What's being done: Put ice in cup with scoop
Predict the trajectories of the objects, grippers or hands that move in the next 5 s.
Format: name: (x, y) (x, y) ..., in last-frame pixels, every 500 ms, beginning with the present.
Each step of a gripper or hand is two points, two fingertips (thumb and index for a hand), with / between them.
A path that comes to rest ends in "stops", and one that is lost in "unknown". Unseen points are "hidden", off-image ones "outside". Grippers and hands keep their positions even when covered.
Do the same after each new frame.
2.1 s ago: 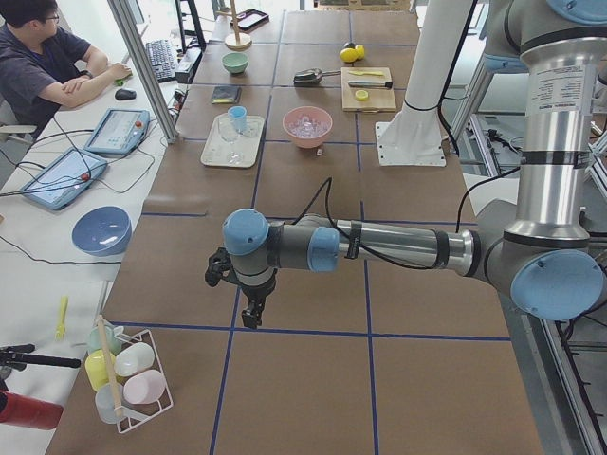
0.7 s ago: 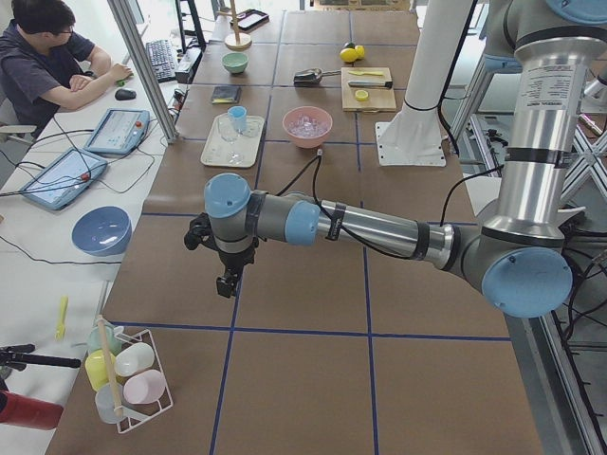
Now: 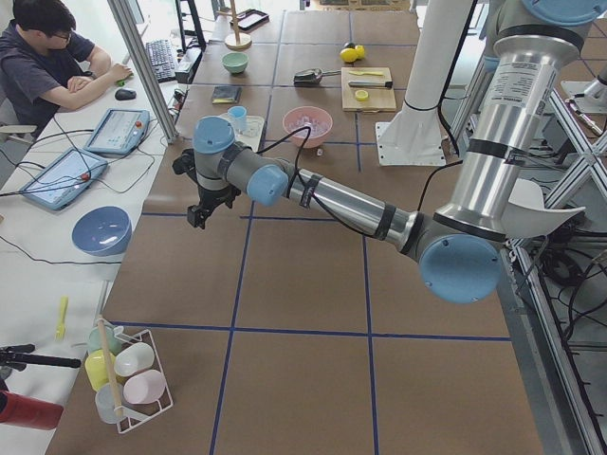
robot's left gripper: (202, 228)/(227, 209) (218, 194)/(244, 181) (263, 167)/(287, 162) (287, 159)/(309, 158) (294, 153)/(315, 153) stops
robot's right gripper: (310, 7)/(307, 1) (306, 15)/(303, 9) (305, 20)/(302, 14) (305, 25)/(303, 18) (306, 33)/(304, 26) (313, 45)/(313, 39) (326, 62)/(327, 54) (333, 72)/(333, 64) (337, 79)/(337, 71) stops

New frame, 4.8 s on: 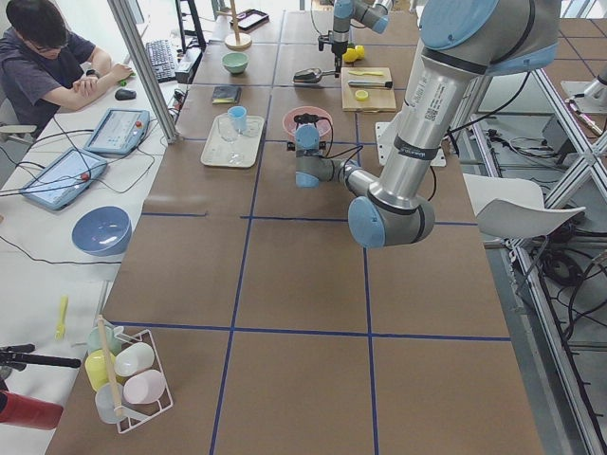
metal scoop: (312, 75) (308, 73) (306, 72) (310, 73) (313, 74) (316, 81) (319, 89) (321, 97) (321, 101) (320, 106) (319, 111)
robot's right gripper: (338, 78)/(338, 75) (334, 72)/(332, 70) (331, 65)/(328, 63) (332, 59)/(330, 57) (338, 55)/(335, 53) (342, 60)/(338, 57) (343, 66)/(339, 63) (344, 70)/(340, 67) (344, 73)/(340, 71) (340, 83)/(335, 80) (338, 90)/(335, 87)

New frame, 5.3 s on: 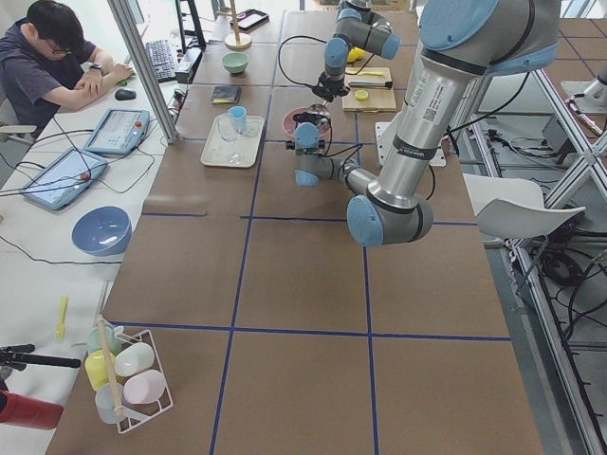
metal scoop: (318, 115) (315, 116) (312, 116) (309, 116) (306, 113) (301, 107) (292, 95) (280, 82) (270, 76) (264, 81) (257, 86)
hand on the left: (125, 66)/(133, 69) (125, 66)/(133, 69) (125, 66)/(133, 69) (125, 66)/(133, 69) (111, 58)/(118, 60) (71, 36)/(77, 33) (47, 32)/(52, 25) (41, 34)/(44, 23) (43, 33)/(46, 21) (45, 34)/(48, 22) (48, 35)/(51, 22)
robot's right gripper: (337, 96)/(333, 93) (335, 100)/(331, 98) (334, 102)/(330, 99) (330, 104)/(326, 102) (329, 103)/(325, 101) (327, 96)/(323, 93) (321, 86)/(318, 83) (314, 78)/(312, 75) (303, 75)/(301, 72) (289, 79)/(288, 76) (284, 83)/(283, 80)

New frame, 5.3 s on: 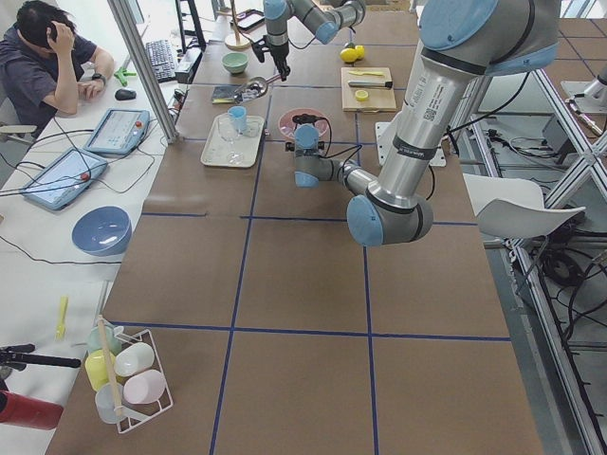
metal scoop: (253, 89) (257, 83) (258, 82) (259, 82) (261, 82) (260, 81) (260, 80) (256, 79) (253, 77) (262, 67) (270, 58)
hand on the left: (49, 36)/(52, 23) (71, 44)/(73, 35) (74, 46)/(76, 36) (75, 46)/(76, 37) (75, 46)/(76, 37) (67, 43)/(71, 34) (58, 40)/(64, 30) (59, 40)/(65, 30) (62, 41)/(68, 31) stops
hand on the right: (81, 86)/(80, 96) (87, 89)/(90, 98) (87, 89)/(90, 99) (86, 90)/(89, 99) (86, 90)/(87, 99) (85, 88)/(88, 97) (85, 85)/(88, 94) (81, 59)/(79, 60) (77, 32)/(70, 25) stops
robot's right gripper: (285, 79)/(284, 76) (287, 68)/(285, 65) (289, 65)/(287, 62) (289, 64)/(286, 61) (288, 62)/(285, 59) (287, 59)/(284, 57) (285, 57)/(282, 55) (281, 56)/(277, 54) (276, 53)/(272, 50) (275, 47)/(272, 44) (292, 44)/(290, 41)

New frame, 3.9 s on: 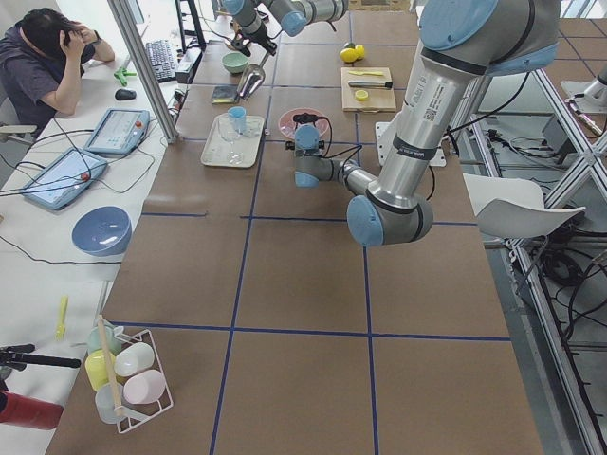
metal scoop: (252, 79) (260, 69) (269, 59) (278, 52) (290, 54) (301, 58) (306, 65) (308, 72) (310, 77) stops
hand on the right: (77, 32)/(70, 25) (78, 32)/(71, 24) (79, 31)/(72, 23) (80, 33)/(74, 26) (82, 46)/(76, 42) (75, 42)/(67, 37) (73, 35)/(63, 28) (75, 28)/(65, 21) (77, 29)/(67, 21) (79, 34)/(71, 27) (82, 31)/(75, 24)
robot's right gripper: (276, 53)/(273, 51) (274, 47)/(271, 45) (288, 44)/(287, 41) (309, 46)/(309, 44) (321, 54)/(321, 51) (330, 58)/(330, 56) (334, 70)/(334, 68) (335, 77)/(335, 75) (337, 79)/(337, 77) (336, 81)/(336, 75) (328, 71)/(329, 62)

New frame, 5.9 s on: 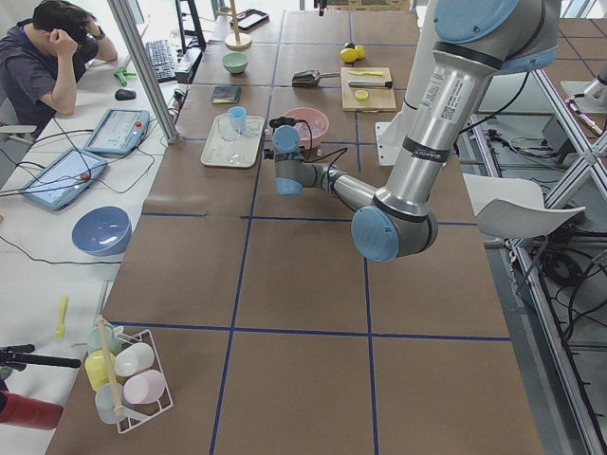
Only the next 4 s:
hand on the left: (48, 37)/(56, 30) (100, 54)/(108, 53) (120, 68)/(131, 70) (125, 71)/(136, 74) stops
hand on the right: (87, 26)/(82, 18) (77, 12)/(71, 4) (74, 22)/(72, 8) (71, 20)/(66, 8) (68, 10)/(60, 4) (67, 13)/(61, 6) (67, 21)/(62, 12) stops
robot's left gripper: (272, 156)/(295, 154) (243, 167)/(268, 165) (202, 203)/(230, 197) (183, 250)/(211, 231) (214, 309)/(234, 280) (259, 348)/(271, 313) (263, 352)/(276, 317) (261, 356)/(275, 321) (259, 355)/(273, 320)
robot's right gripper: (323, 17)/(318, 10) (333, 2)/outside outside (326, 0)/outside stops

